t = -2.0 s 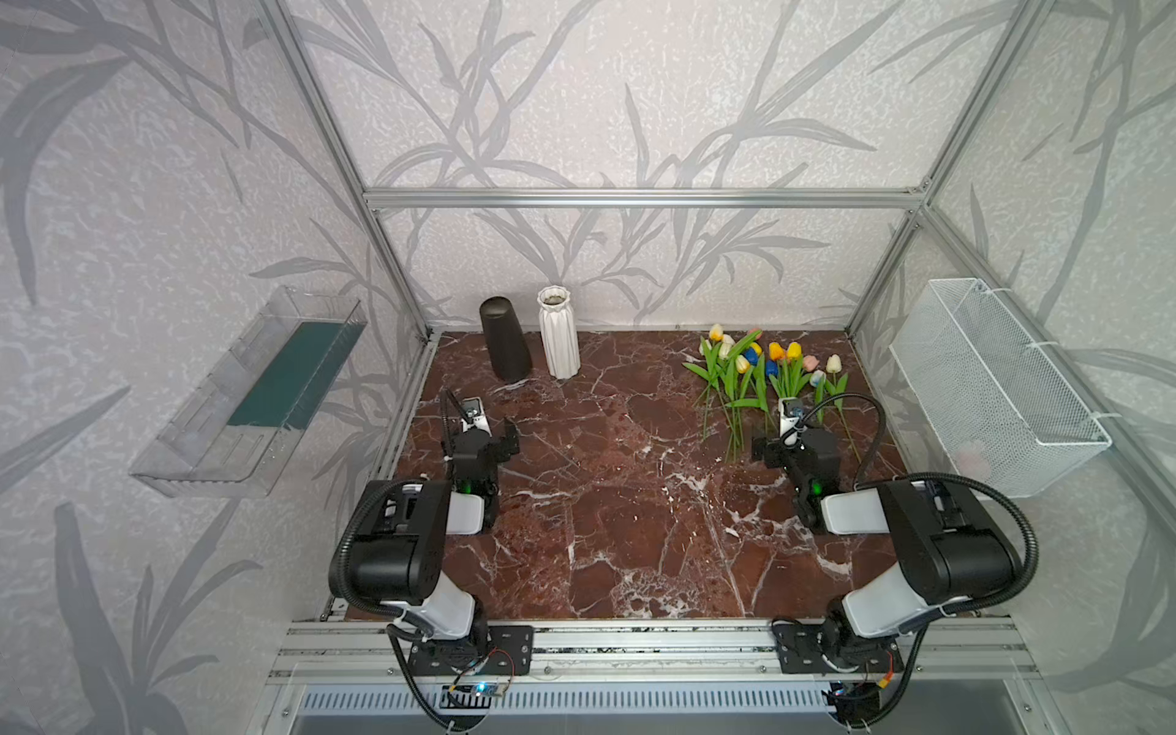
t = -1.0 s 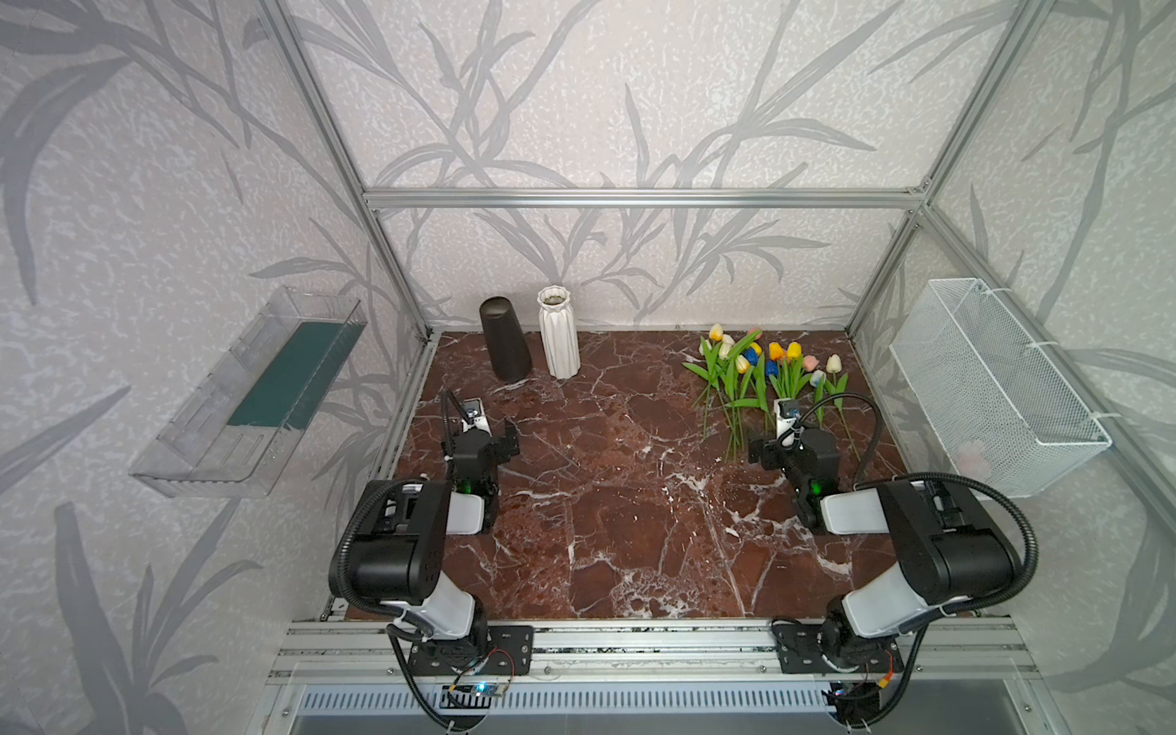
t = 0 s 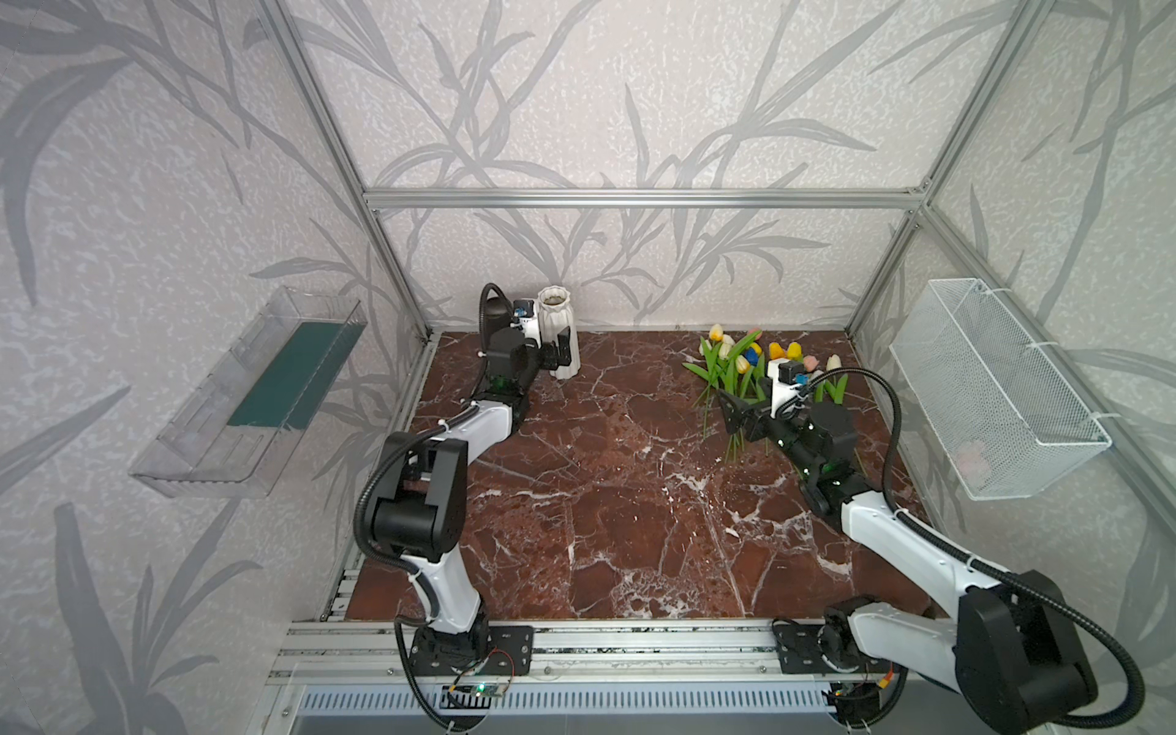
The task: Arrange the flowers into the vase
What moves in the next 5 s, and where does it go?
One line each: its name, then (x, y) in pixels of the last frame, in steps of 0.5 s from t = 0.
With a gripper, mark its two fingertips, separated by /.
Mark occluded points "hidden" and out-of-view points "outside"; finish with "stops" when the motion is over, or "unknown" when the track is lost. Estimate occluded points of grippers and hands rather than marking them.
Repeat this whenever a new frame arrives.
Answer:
white ribbed vase: (559, 333) (559, 333) (559, 333) (566, 336) (606, 368) (657, 407) stops
robot's left gripper: (528, 323)/(569, 328) (538, 317)/(577, 322) (544, 319)/(577, 324) (550, 318)/(577, 323) (588, 348)/(614, 359) (651, 390)/(675, 412) (648, 394)/(672, 416) (643, 382)/(674, 411) (635, 375)/(668, 406) (626, 393)/(659, 422) (625, 404)/(659, 433)
robot's right gripper: (720, 390)/(758, 379) (727, 393)/(765, 378) (737, 410)/(777, 391) (739, 414)/(779, 395) (728, 390)/(763, 381) (723, 367)/(743, 366) (712, 368)/(725, 369) (709, 381)/(722, 384) (707, 381)/(713, 384) (708, 381)/(710, 382) (717, 388)/(718, 388)

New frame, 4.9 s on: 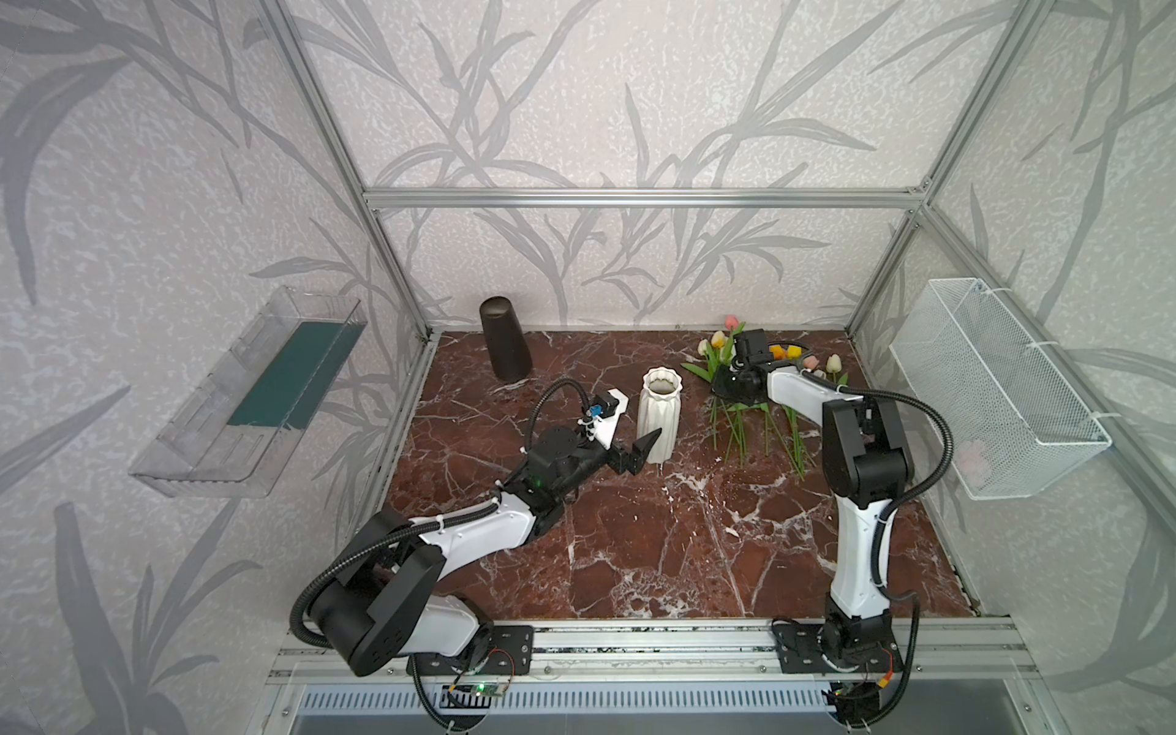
pink tulip: (735, 375) (735, 384) (735, 391) (735, 397) (735, 397) (738, 382) (735, 307) (684, 274) (673, 309) (656, 364) (650, 384)
pale yellow tulip: (724, 386) (728, 401) (721, 417) (715, 430) stops
robot's left gripper: (627, 401)/(660, 430) (620, 439)/(652, 470) (621, 461)/(650, 495) (621, 455)/(650, 490) (624, 457)/(653, 493) (624, 458)/(652, 496) (619, 462)/(648, 503) (600, 454)/(635, 495) (579, 451)/(619, 488) (584, 455)/(623, 493) (591, 459)/(627, 497)
robot's right gripper: (715, 389)/(716, 389) (725, 408)/(726, 408) (724, 432)/(724, 432) (717, 421)/(726, 423) (718, 425)/(722, 426) (726, 414)/(726, 414) (719, 356)/(719, 356) (668, 324)/(668, 324) (663, 349)/(663, 349) (663, 377)/(667, 373) (674, 381)/(687, 371)

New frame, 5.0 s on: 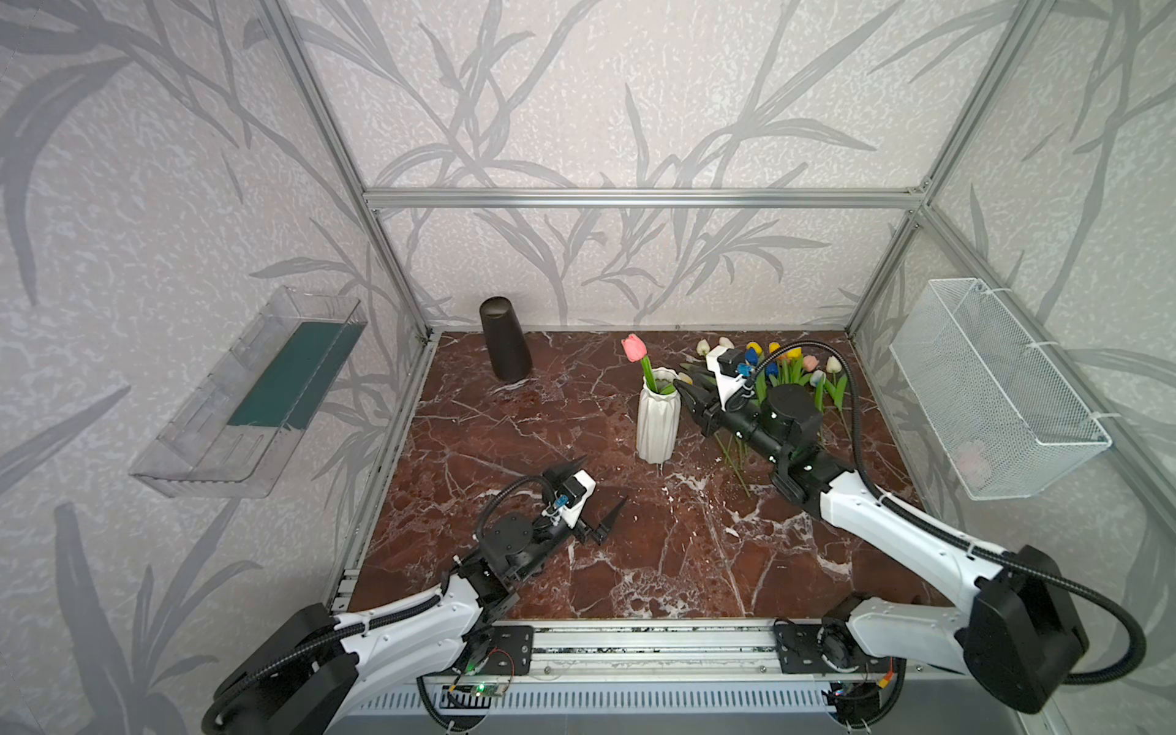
pale yellow tulip: (715, 430) (715, 430) (715, 430) (715, 420) (718, 371) (733, 294) (696, 283) (679, 308) (666, 338) (660, 377) (674, 381)
robot's left gripper: (591, 459)/(627, 497) (614, 453)/(646, 498) (632, 455)/(660, 499) (630, 444)/(661, 487) (611, 425)/(650, 462) (609, 414)/(649, 448) stops
robot's right gripper: (674, 381)/(687, 371) (716, 392)/(731, 390) (700, 425)/(713, 423) (706, 433)/(708, 433) (715, 388)/(715, 388) (721, 320)/(721, 320) (688, 292)/(688, 292) (675, 318)/(675, 318) (661, 347)/(661, 347) (657, 370)/(661, 365) (673, 360)/(681, 352)

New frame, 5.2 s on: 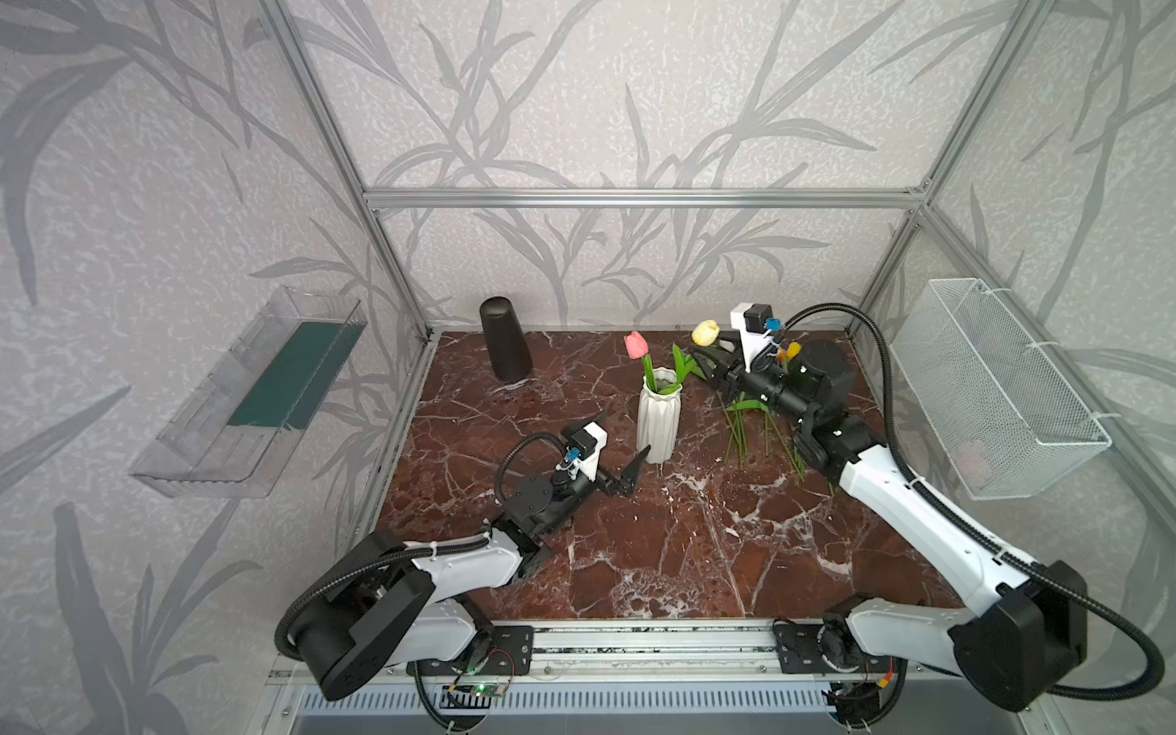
pale yellow tulip: (682, 379) (678, 386) (664, 386) stops
cream tulip: (707, 388) (707, 388) (707, 388) (707, 388) (707, 388) (707, 388) (707, 388) (706, 374) (707, 345) (708, 310) (701, 302)
robot's left gripper: (609, 413)/(649, 447) (613, 408)/(653, 443) (612, 408)/(652, 443) (616, 410)/(654, 447) (631, 428)/(664, 468) (634, 433)/(665, 472) (633, 432)/(665, 471) (625, 423)/(660, 462) (608, 425)/(646, 462) stops
robot's right gripper: (690, 346)/(702, 336) (671, 360)/(680, 352) (651, 351)/(671, 336) (735, 317)/(755, 313) (723, 399)/(732, 399) (714, 398)/(721, 398) (711, 397)/(719, 397) (705, 401)/(706, 401) (723, 346)/(723, 346) (710, 301)/(710, 301) (691, 320)/(691, 320)

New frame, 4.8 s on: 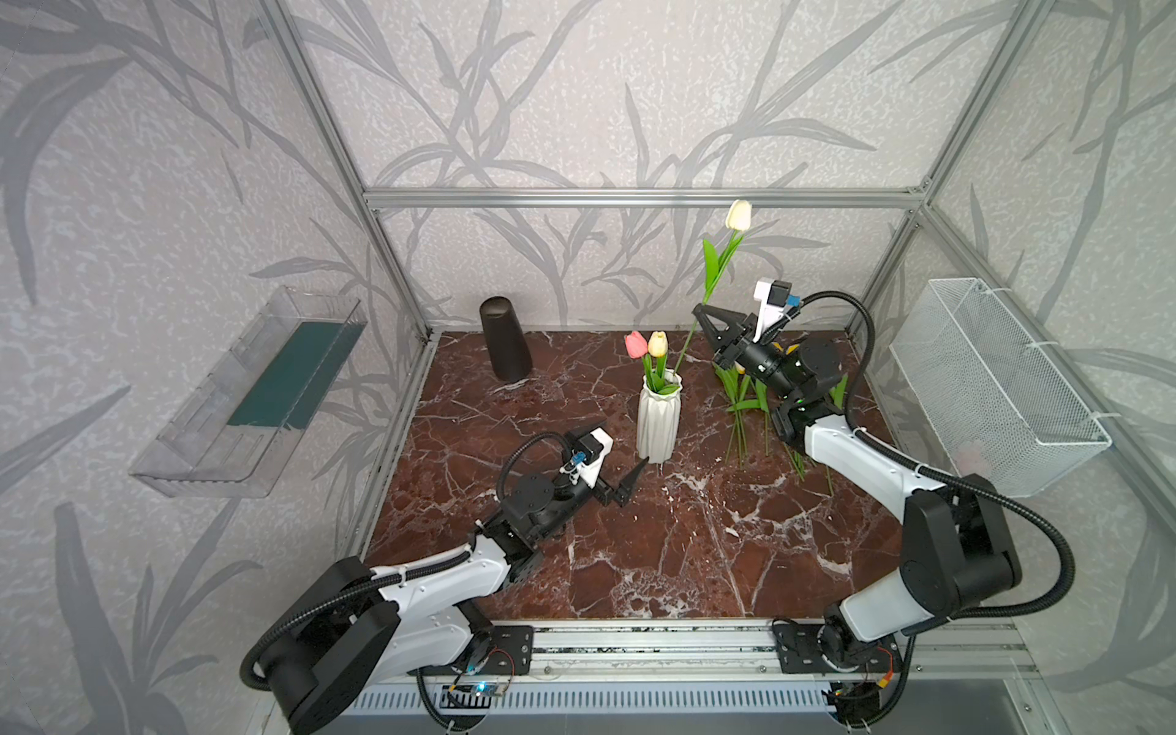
cream tulip: (709, 288) (688, 322) (677, 351) (668, 379) (667, 397) stops
robot's right gripper: (699, 307)/(699, 306) (679, 342)/(679, 342) (671, 368)/(671, 367) (680, 366)/(684, 363) (668, 375)/(679, 366) (700, 358)/(719, 344) (741, 374)/(747, 375) (731, 412)/(735, 413) (732, 422)/(736, 422) (735, 413)/(741, 414) (733, 425)/(736, 425)

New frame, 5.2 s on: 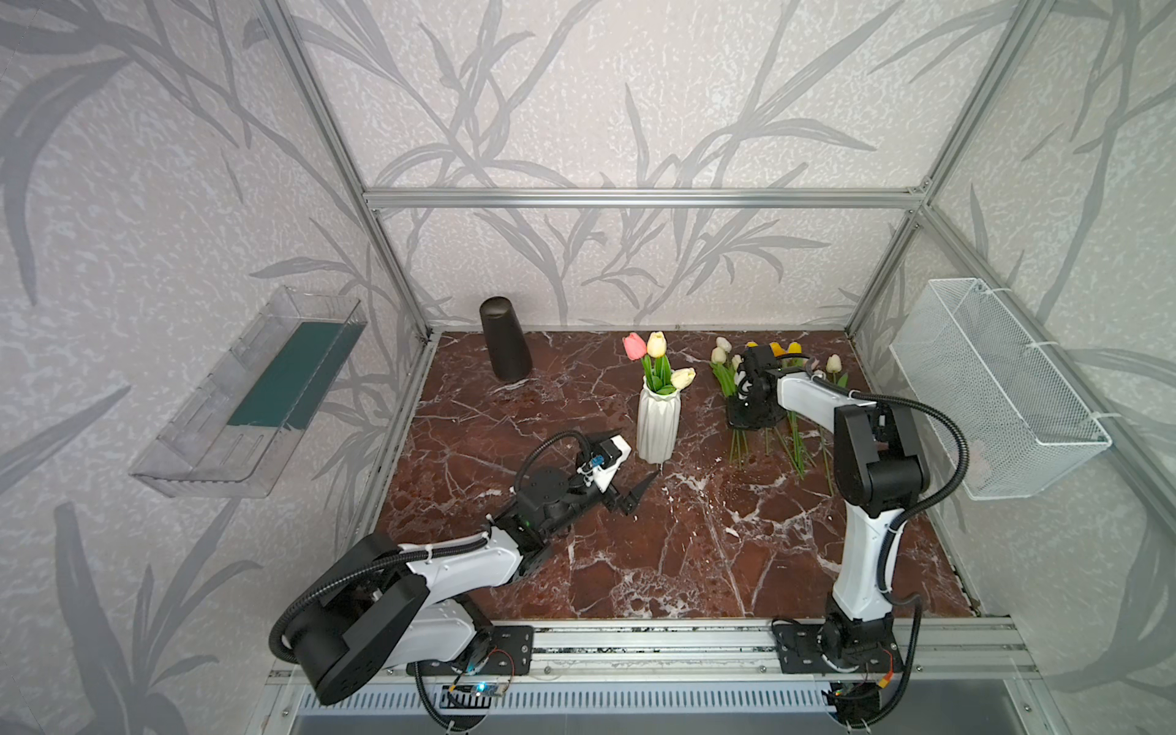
long-stemmed white tulip: (733, 395) (731, 386) (728, 342) (708, 291) (692, 289) (679, 311) (673, 319) (672, 320) (671, 322) stops
robot's right gripper: (734, 425)/(734, 425) (736, 408)/(737, 408) (724, 372)/(724, 372) (693, 328)/(693, 328) (685, 324)/(685, 324) (671, 346)/(672, 346) (669, 366)/(673, 361) (675, 361)/(675, 361) (697, 330)/(711, 323) (666, 330)/(676, 331) (660, 332)/(661, 333)

